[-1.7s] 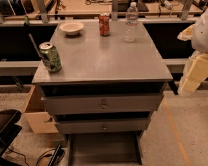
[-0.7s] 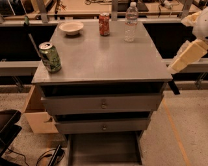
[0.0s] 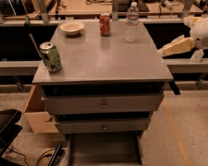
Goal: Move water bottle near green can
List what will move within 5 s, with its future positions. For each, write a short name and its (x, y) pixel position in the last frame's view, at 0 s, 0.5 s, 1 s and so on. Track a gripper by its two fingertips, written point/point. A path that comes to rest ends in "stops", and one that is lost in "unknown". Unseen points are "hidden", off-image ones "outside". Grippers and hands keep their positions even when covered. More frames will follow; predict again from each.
robot gripper: (159, 53)/(184, 20) (151, 44)/(180, 22) (146, 39)/(176, 21) (142, 35)/(172, 18) (137, 30)/(166, 15) (131, 28)/(158, 13) (125, 25)/(150, 12) (120, 23)/(143, 13) (120, 21)/(136, 13) (121, 20)/(131, 14) (123, 19)/(126, 15)

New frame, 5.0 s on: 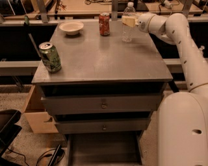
clear plastic water bottle: (128, 24) (130, 19) (128, 17) (124, 17) (112, 22) (98, 28) (83, 35) (79, 42) (78, 47) (77, 50) (76, 54)
robot gripper: (123, 19)/(126, 15) (123, 15)/(127, 11) (121, 12)/(125, 8) (117, 11)/(121, 6) (105, 16)/(109, 9) (89, 25)/(93, 16) (73, 34)/(77, 23) (69, 41)/(72, 30) (68, 46)/(71, 35) (67, 49)/(70, 39) (67, 53)/(70, 42)

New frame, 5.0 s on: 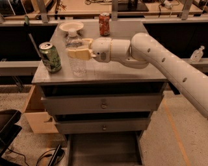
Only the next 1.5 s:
robot gripper: (67, 53)/(70, 42) (67, 53)/(70, 43) (67, 53)/(70, 43) (66, 61)/(78, 40)

